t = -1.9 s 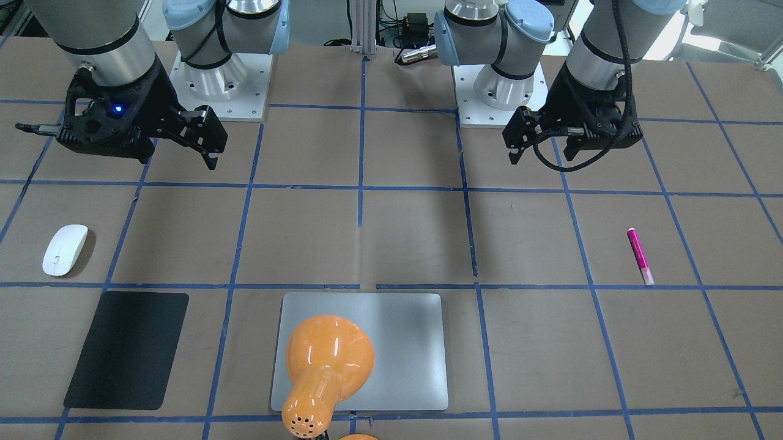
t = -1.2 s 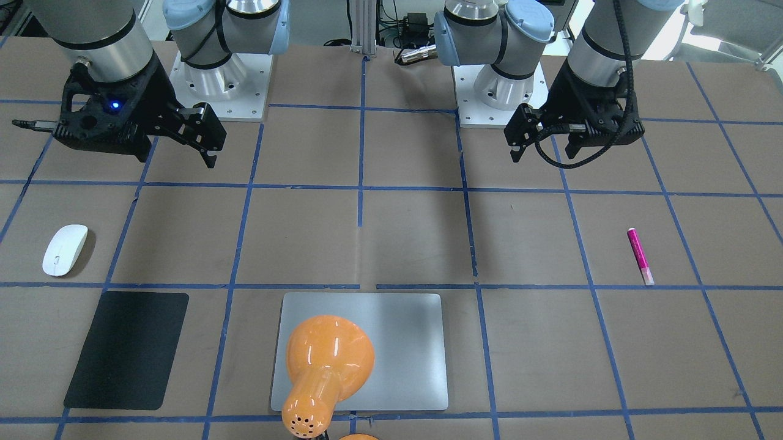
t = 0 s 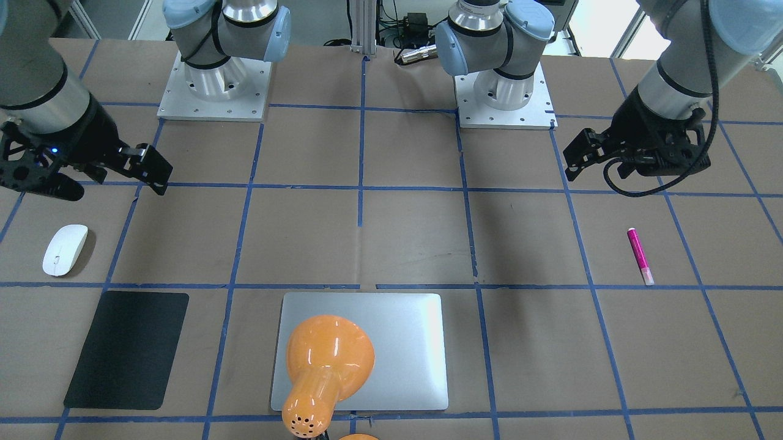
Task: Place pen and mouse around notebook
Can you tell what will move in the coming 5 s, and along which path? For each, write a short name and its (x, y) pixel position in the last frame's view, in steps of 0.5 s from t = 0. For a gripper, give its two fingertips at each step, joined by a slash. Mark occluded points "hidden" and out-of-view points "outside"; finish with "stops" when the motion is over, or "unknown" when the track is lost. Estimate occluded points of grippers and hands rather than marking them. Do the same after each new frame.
white computer mouse: (65, 249) (65, 249) (65, 249) (65, 249) (65, 249) (63, 251) (54, 261) (44, 272) (80, 305) (127, 342) (129, 342)
pink pen: (640, 255) (640, 255) (640, 255) (640, 255) (640, 255) (640, 255) (640, 255) (640, 255) (642, 259) (636, 264) (548, 263)
robot's left gripper: (617, 175)/(570, 178) (667, 182)/(625, 187) (676, 222)/(634, 224) (675, 241)/(633, 243) (668, 250)/(629, 253) (662, 252)/(625, 253) (652, 255)/(623, 256) (644, 257)/(631, 257) (644, 253)/(638, 255) (639, 266)/(633, 269) (562, 271)/(557, 277)
robot's right gripper: (161, 189)/(105, 179) (107, 232)/(55, 225) (80, 235)/(30, 232) (80, 242)/(33, 240) (90, 248)/(46, 247) (90, 247)/(45, 247) (82, 251)/(52, 251) (61, 266)/(29, 266) (117, 308)/(84, 309) (146, 341)/(115, 341) (146, 342)/(100, 342)

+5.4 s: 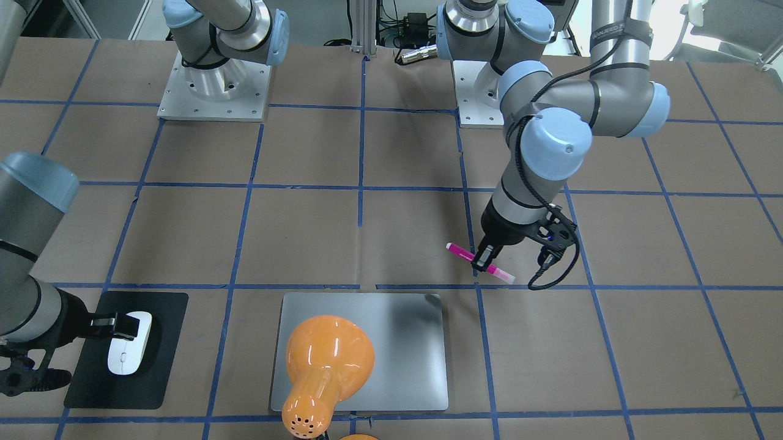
pink pen: (480, 263) (440, 259) (400, 256) (369, 252) (359, 247) stops
robot's left gripper: (483, 261)/(479, 267) (419, 246)/(417, 253) (389, 252)/(387, 259) (371, 250)/(369, 257) (363, 245)/(362, 252) (357, 243)/(356, 250) (359, 236)/(355, 255) (389, 246)/(369, 276) (476, 240)/(435, 264) (552, 223)/(503, 233) (575, 184)/(523, 193)
robot's right gripper: (131, 333)/(76, 334) (140, 272)/(76, 274) (184, 185)/(118, 187) (227, 166)/(164, 166) (204, 172)/(142, 171) (196, 169)/(133, 168) (196, 169)/(134, 168) (198, 168)/(135, 167) (204, 167)/(141, 166) (211, 166)/(149, 165) (220, 168)/(158, 167)

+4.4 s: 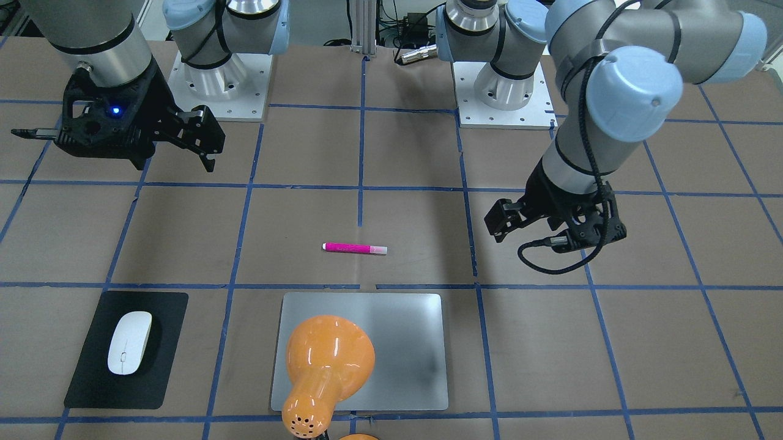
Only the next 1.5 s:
robot's left gripper: (547, 226)/(498, 237) (575, 186)/(523, 195) (575, 173)/(521, 173) (570, 170)/(516, 167)

